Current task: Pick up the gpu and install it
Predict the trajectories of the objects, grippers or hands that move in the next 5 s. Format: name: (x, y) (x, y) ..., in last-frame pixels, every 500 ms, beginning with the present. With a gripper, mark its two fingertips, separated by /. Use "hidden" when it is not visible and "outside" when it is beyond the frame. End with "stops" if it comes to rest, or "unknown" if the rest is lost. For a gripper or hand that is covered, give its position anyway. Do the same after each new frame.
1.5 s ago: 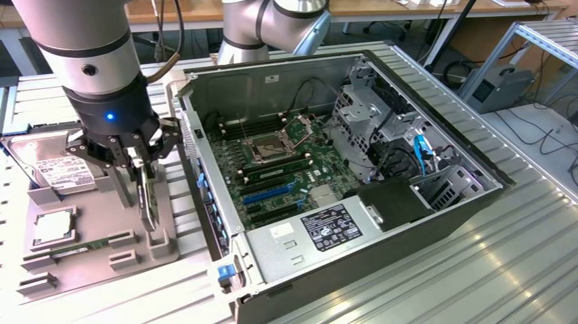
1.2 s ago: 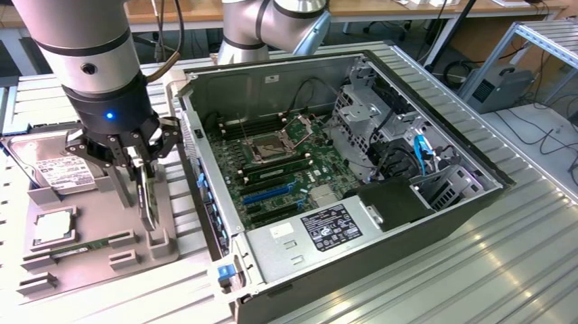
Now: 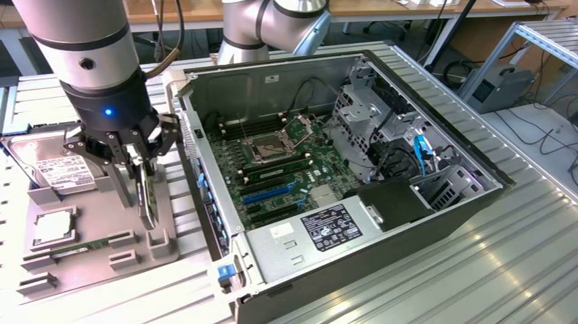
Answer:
graphics card: (146, 193) (146, 193) (146, 192) (146, 192) (146, 191) (145, 189) (143, 185) (142, 183) stops
gripper: (149, 171)/(136, 174) (149, 171)/(136, 173) (149, 170)/(135, 173) (148, 169)/(135, 172) (148, 168)/(135, 171) (147, 166)/(134, 169) (145, 161)/(132, 163) (144, 156)/(130, 158) stops

